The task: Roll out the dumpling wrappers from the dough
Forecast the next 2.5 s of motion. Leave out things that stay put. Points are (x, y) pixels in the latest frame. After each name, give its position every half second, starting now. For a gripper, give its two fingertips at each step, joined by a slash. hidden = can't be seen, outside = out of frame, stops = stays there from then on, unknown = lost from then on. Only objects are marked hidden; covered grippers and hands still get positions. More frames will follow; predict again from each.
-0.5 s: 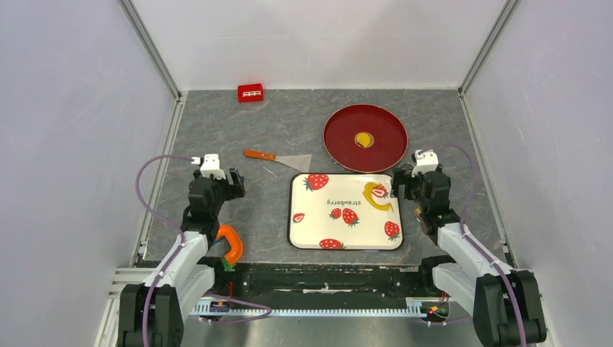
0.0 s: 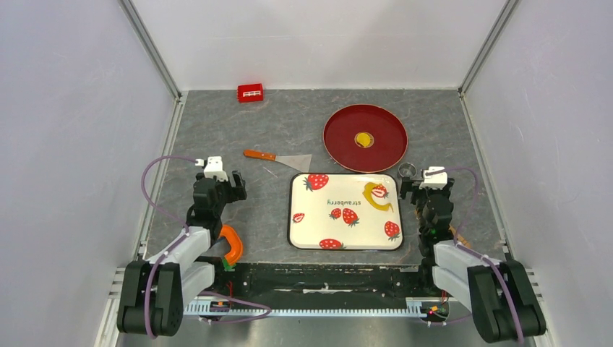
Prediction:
robot's left gripper: (220, 181)/(242, 180) (223, 172)/(245, 173) (216, 173)/(239, 173) (223, 172)/(244, 172) (221, 164)/(242, 164) (220, 164)/(241, 164)
robot's right gripper: (405, 177)/(434, 177) (406, 175)/(435, 175) (406, 166)/(436, 165) (410, 164)/(440, 164) (413, 165)/(443, 168) (414, 165)/(444, 168)

